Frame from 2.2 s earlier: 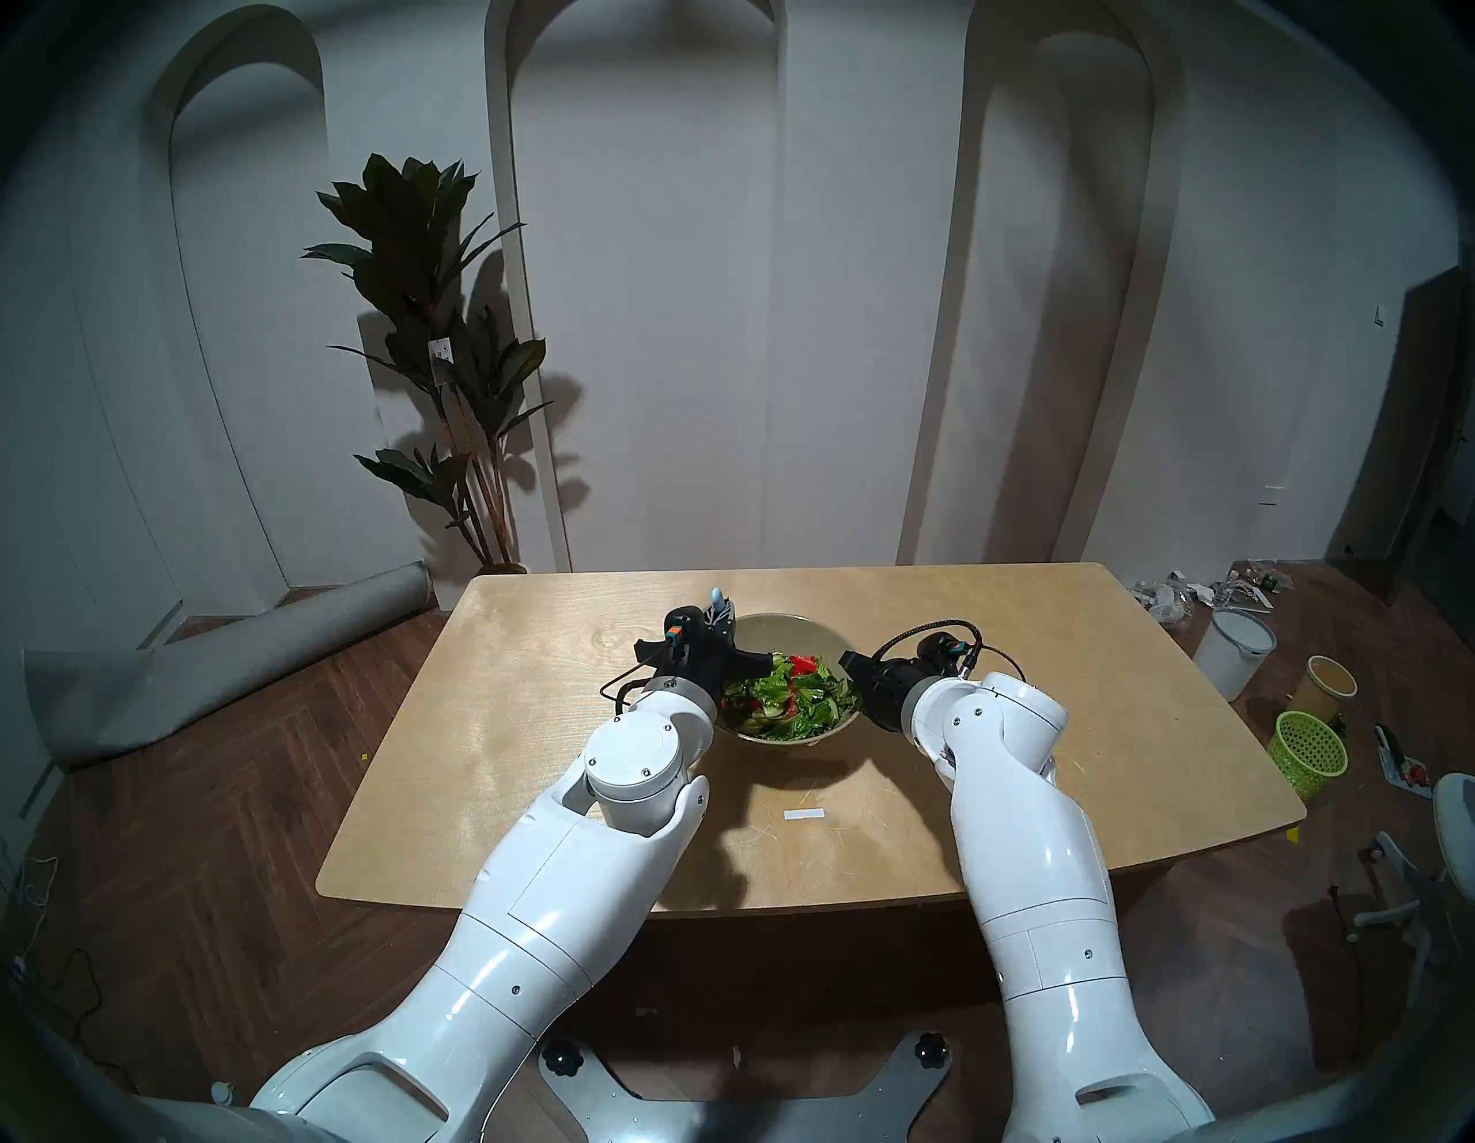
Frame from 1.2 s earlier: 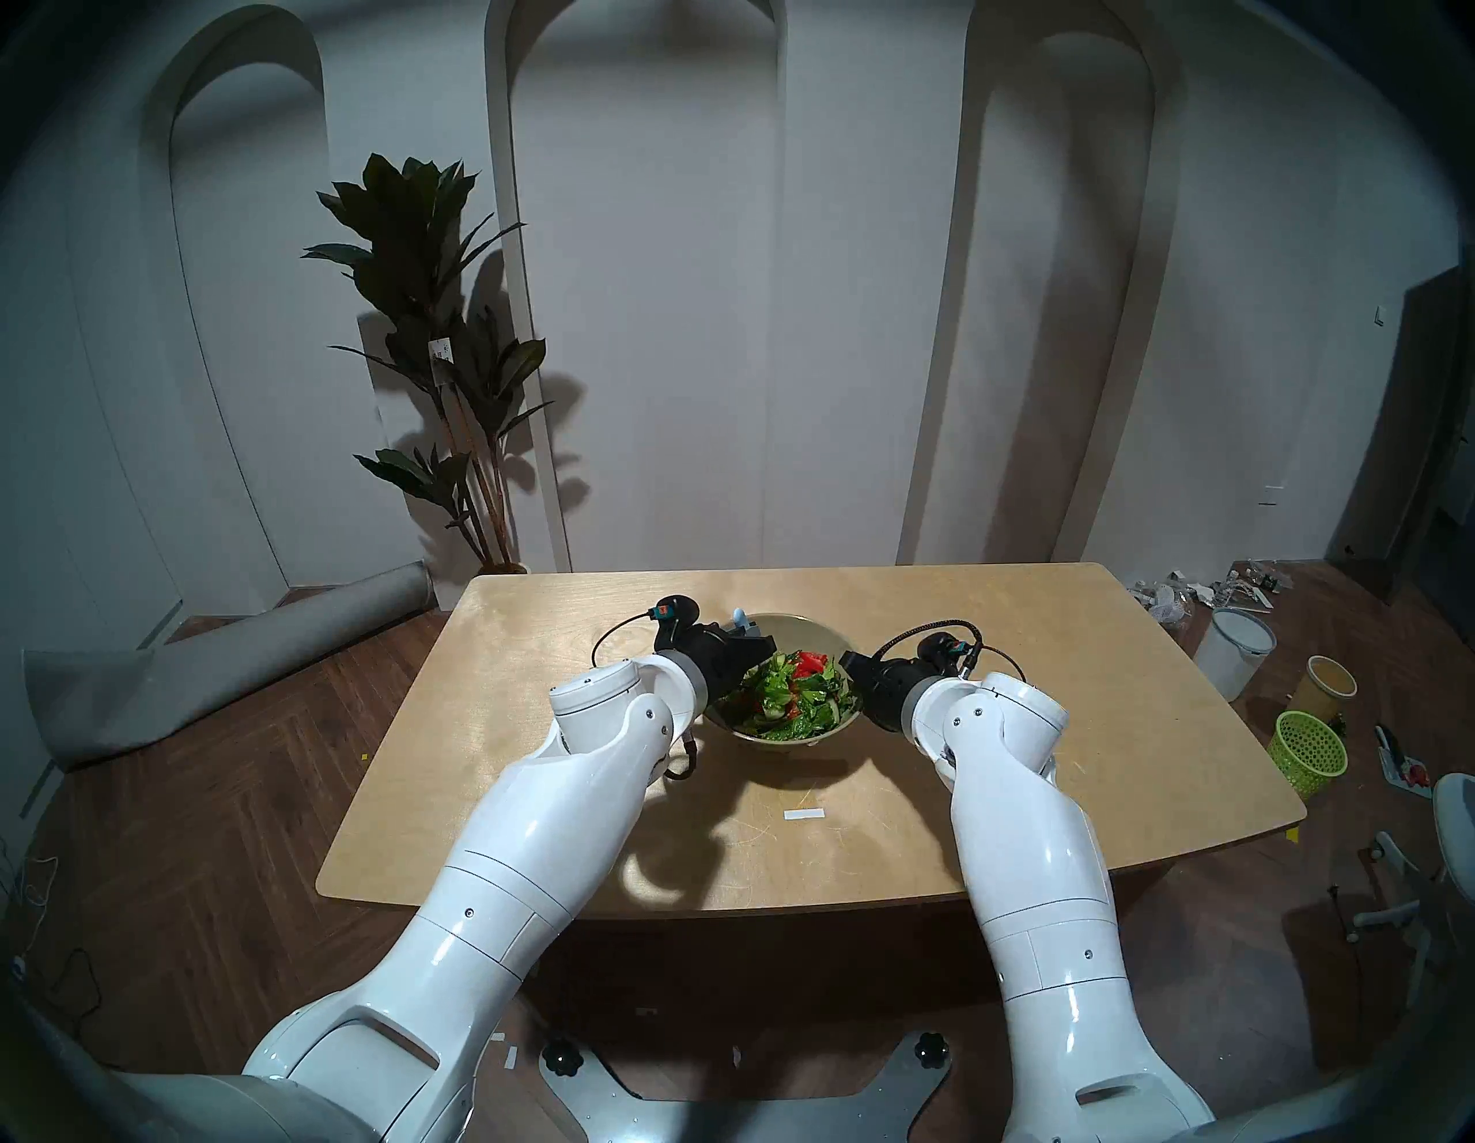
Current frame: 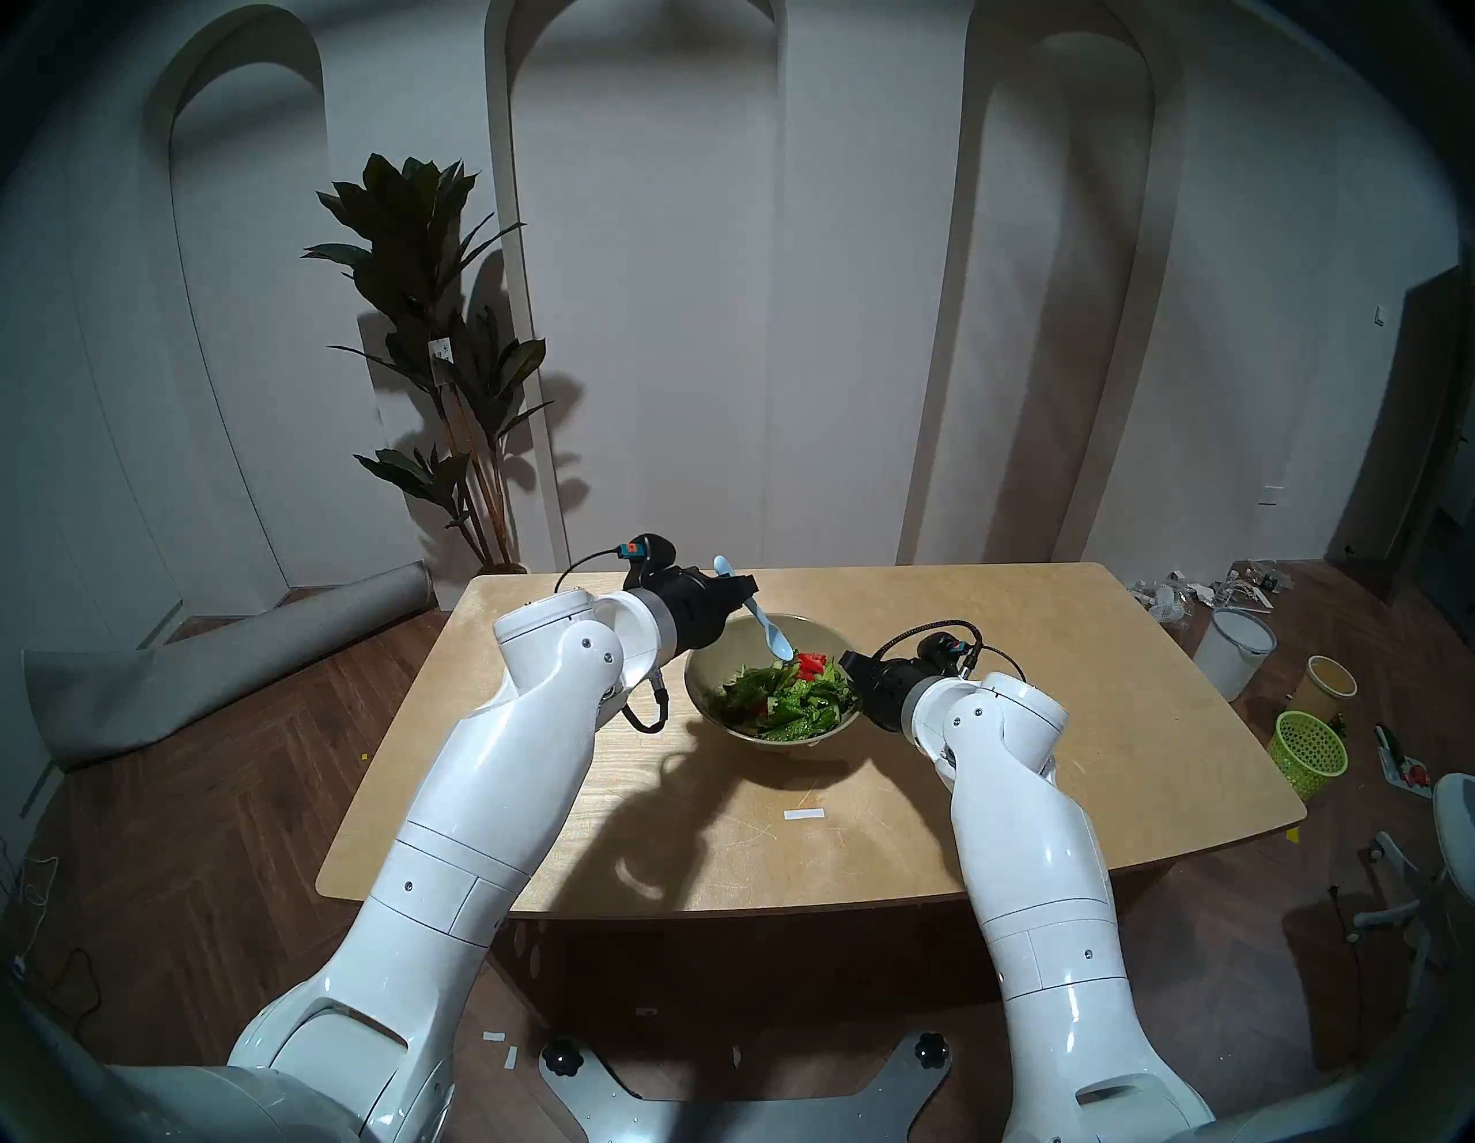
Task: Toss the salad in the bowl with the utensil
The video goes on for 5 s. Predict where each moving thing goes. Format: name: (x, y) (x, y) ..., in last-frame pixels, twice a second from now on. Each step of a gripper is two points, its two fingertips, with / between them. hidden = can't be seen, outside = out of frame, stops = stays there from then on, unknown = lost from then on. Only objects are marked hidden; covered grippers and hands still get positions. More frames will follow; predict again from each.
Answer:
light blue spoon: (756, 611) (774, 638) (782, 665) (800, 682) (810, 692) (802, 696) (787, 696) (772, 689) (757, 678) (755, 665) (761, 653)
robot's left gripper: (743, 584)/(744, 584) (768, 609)/(770, 609) (774, 635)/(777, 635) (801, 654)/(803, 654) (807, 667)/(809, 667) (804, 670)/(806, 671) (789, 667)/(791, 667) (768, 659)/(770, 660) (758, 648)/(760, 649) (738, 635)/(740, 636) (748, 621)/(750, 622)

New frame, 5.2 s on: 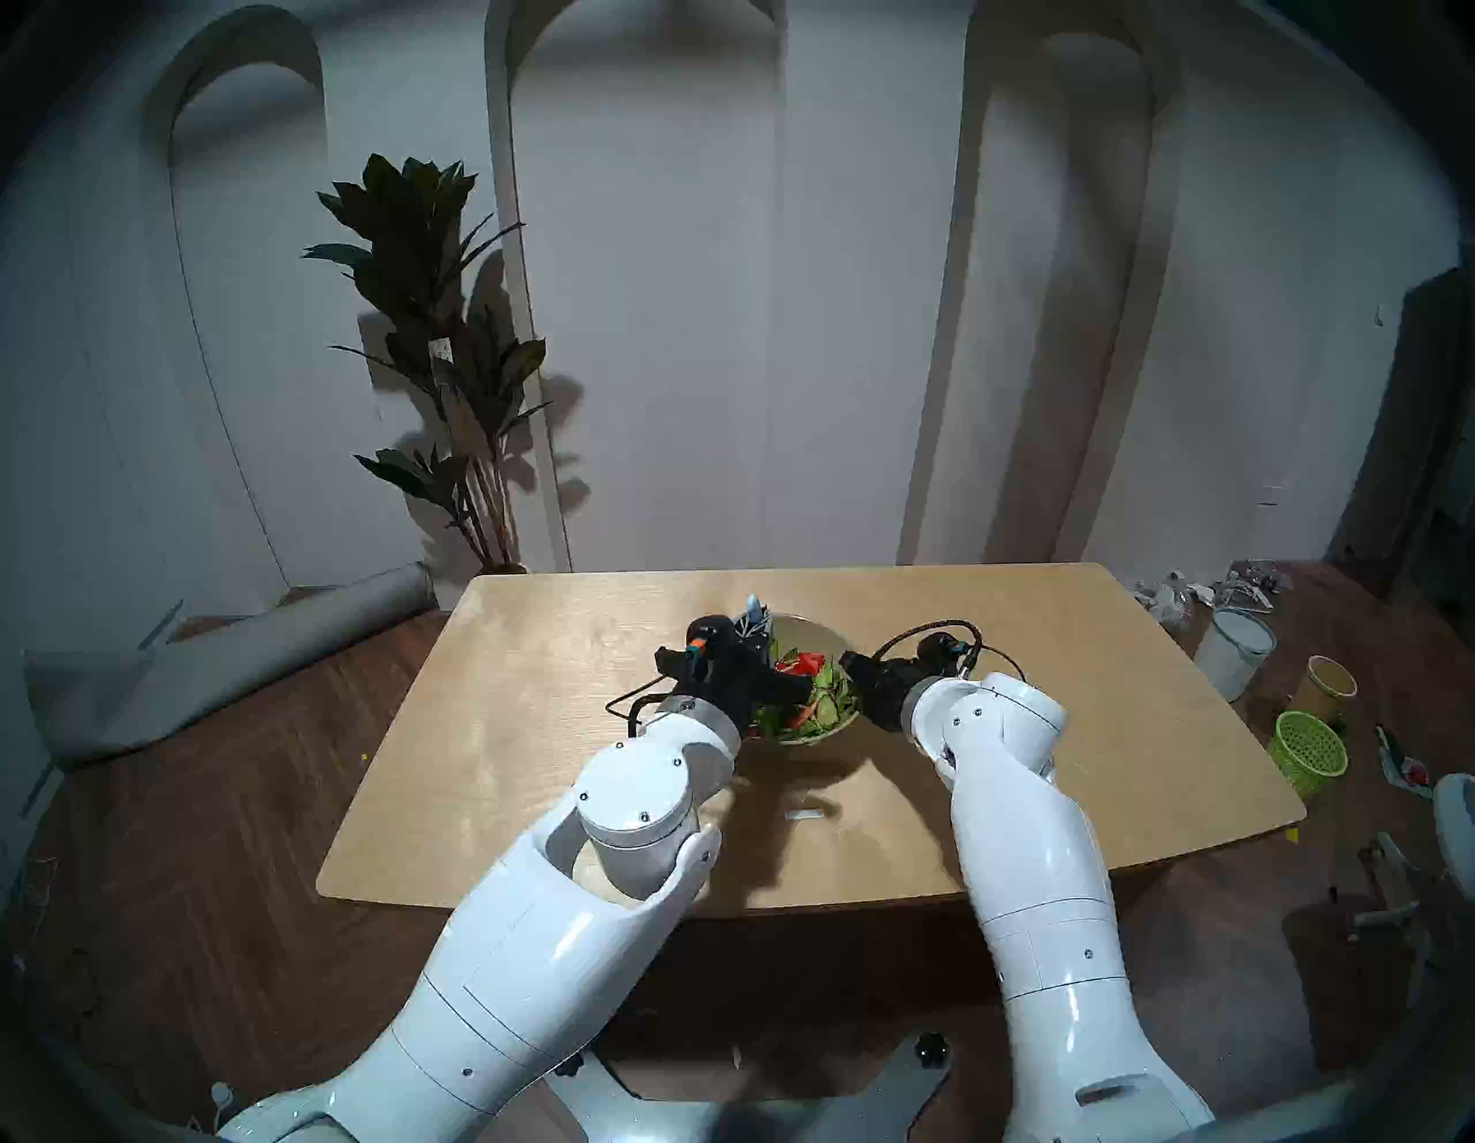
light blue spoon: (763, 648) (780, 649) (789, 664) (789, 677) (771, 694) (753, 698) (743, 687) (739, 672) (737, 659) stops
robot's left gripper: (760, 611)/(762, 611) (782, 615)/(784, 615) (790, 633)/(791, 634) (789, 647)/(791, 648) (767, 678)/(769, 679) (745, 679)/(747, 680) (736, 662)/(738, 663) (740, 642)/(742, 643) (739, 626)/(741, 627) (749, 608)/(751, 609) (749, 608)/(751, 609)

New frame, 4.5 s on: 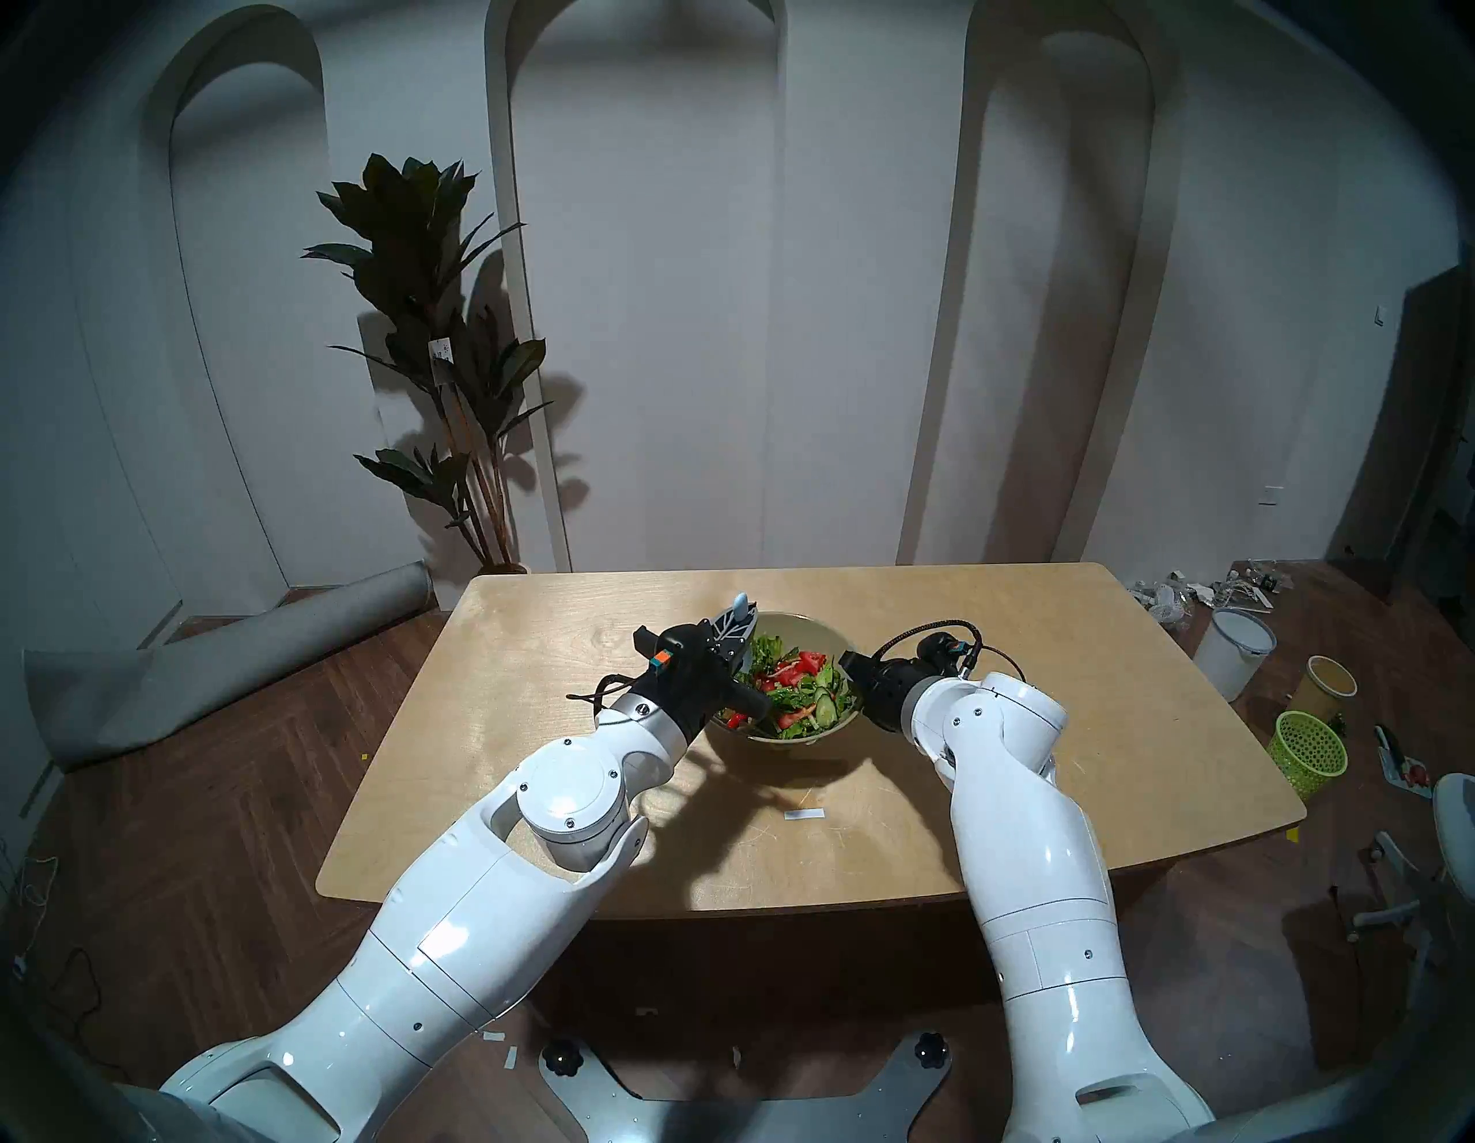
light blue spoon: (740, 645) (737, 648) (737, 643) (747, 651) (756, 660) (765, 668) (751, 638) (758, 652) (776, 662) (773, 664) (754, 627)
robot's left gripper: (749, 608)/(751, 609) (749, 608)/(751, 609) (753, 605)/(755, 606) (782, 637)/(783, 638) (789, 667)/(790, 668) (784, 641)/(786, 643) (772, 604)/(774, 605) (778, 619)/(780, 620) (801, 633)/(802, 635) (793, 650)/(794, 651) (770, 601)/(771, 602)

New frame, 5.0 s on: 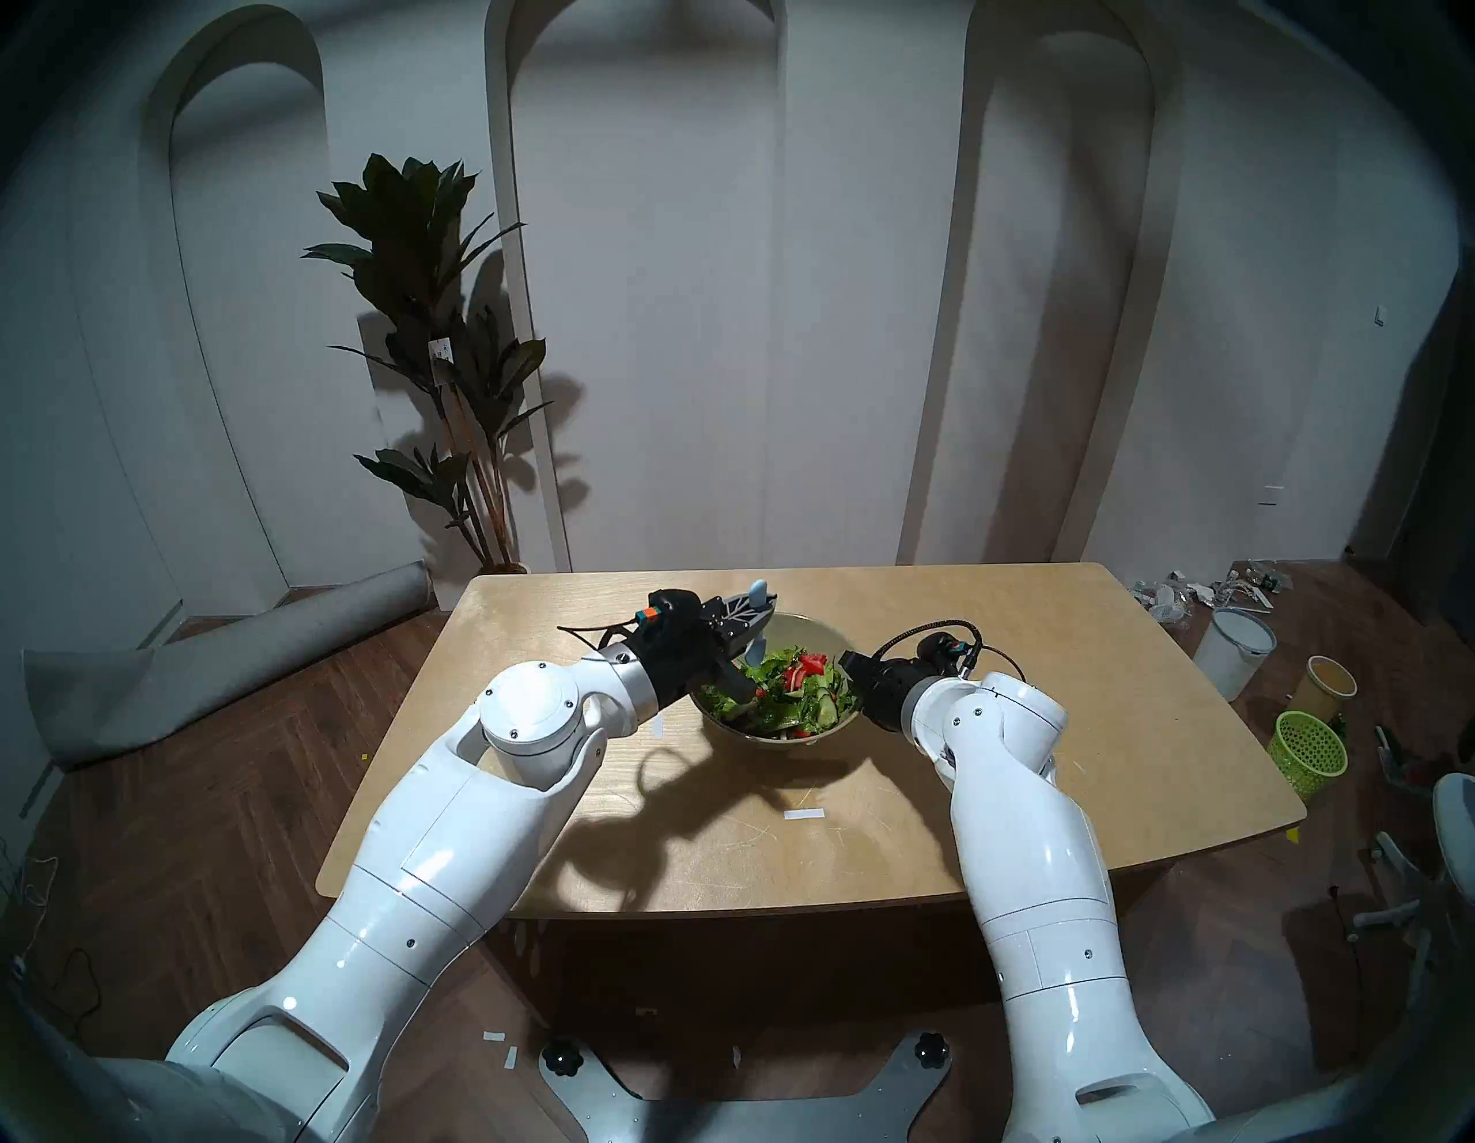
light blue spoon: (754, 627) (767, 638) (781, 652) (766, 650) (759, 657) (760, 648) (744, 619) (712, 605) (698, 632) (710, 646) (710, 653)
robot's left gripper: (770, 601)/(771, 602) (791, 611)/(792, 612) (804, 630)/(805, 631) (785, 630)/(786, 631) (775, 650)/(776, 651) (774, 627)/(775, 628) (756, 582)/(758, 583) (717, 575)/(719, 576) (688, 604)/(690, 604) (705, 611)/(706, 611) (700, 630)/(702, 630)

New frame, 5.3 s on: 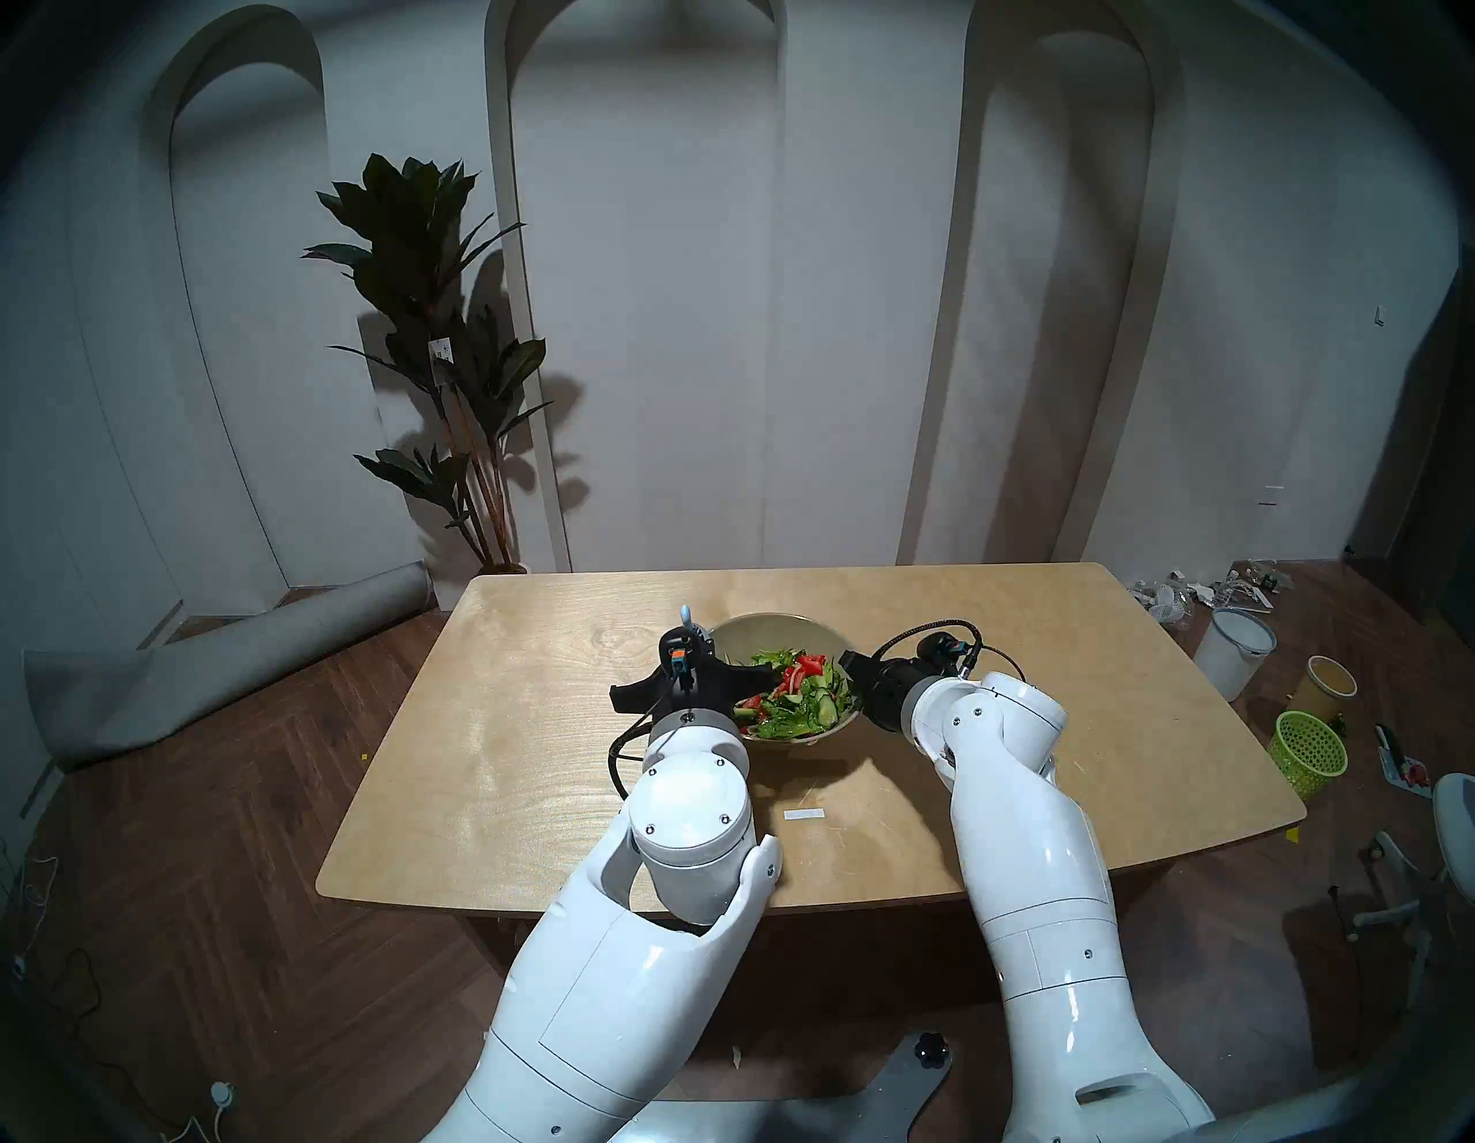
light blue spoon: (701, 657) (712, 687) (722, 674) (730, 657) (728, 623) (719, 634) (720, 653) (742, 664) (760, 653) (765, 641) (732, 649)
robot's left gripper: (685, 627)/(687, 627) (698, 665)/(700, 665) (728, 665)/(730, 665) (720, 633)/(722, 632) (721, 590)/(723, 589) (709, 598)/(711, 598) (708, 615)/(710, 616) (732, 639)/(734, 639) (757, 623)/(759, 623) (764, 605)/(766, 605) (724, 609)/(726, 609)

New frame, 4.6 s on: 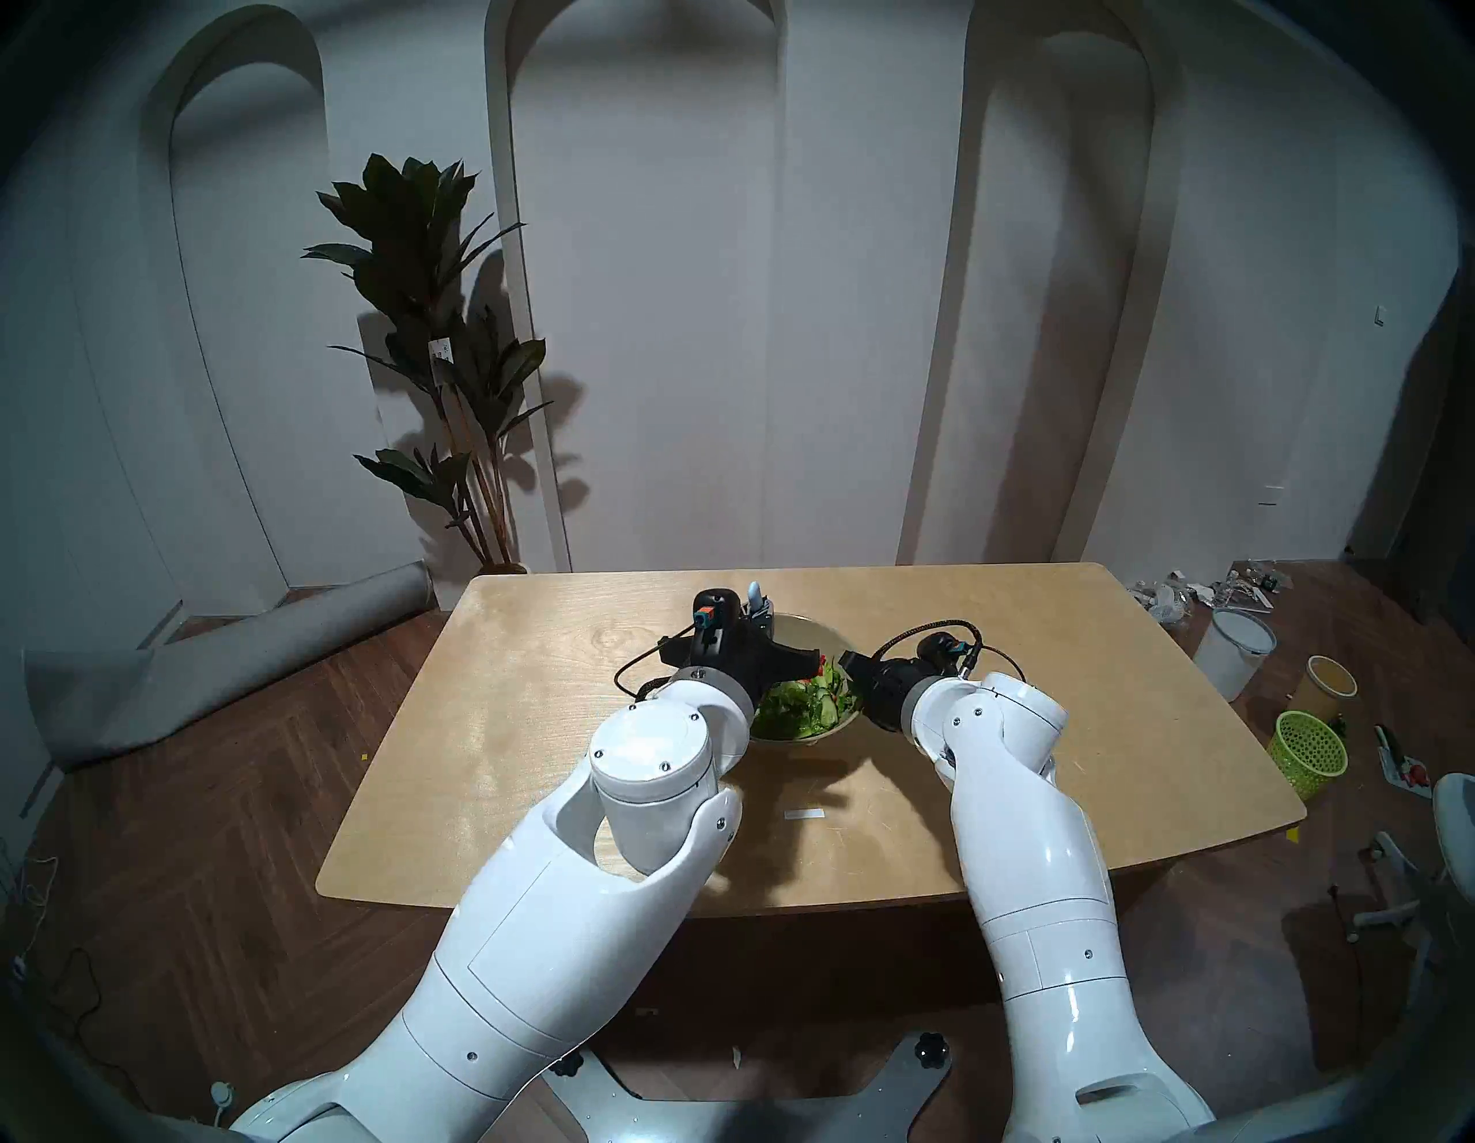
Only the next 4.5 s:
light blue spoon: (765, 638) (724, 652) (718, 656) (714, 659) (717, 659) (717, 652) (704, 642) (691, 639) stops
robot's left gripper: (759, 602)/(761, 602) (715, 615)/(717, 615) (707, 630)/(709, 630) (704, 628)/(706, 628) (708, 628)/(710, 628) (706, 620)/(709, 620) (689, 606)/(691, 606) (677, 617)/(679, 616) stops
robot's right gripper: (843, 672)/(841, 671) (843, 672)/(841, 671) (843, 672)/(841, 671) (845, 674)/(838, 670) (865, 687)/(822, 655) (862, 678)/(821, 646) (987, 585)/(947, 550) (1146, 648)/(1104, 611) (1149, 555)/(1105, 526) (1106, 527)/(1056, 503)

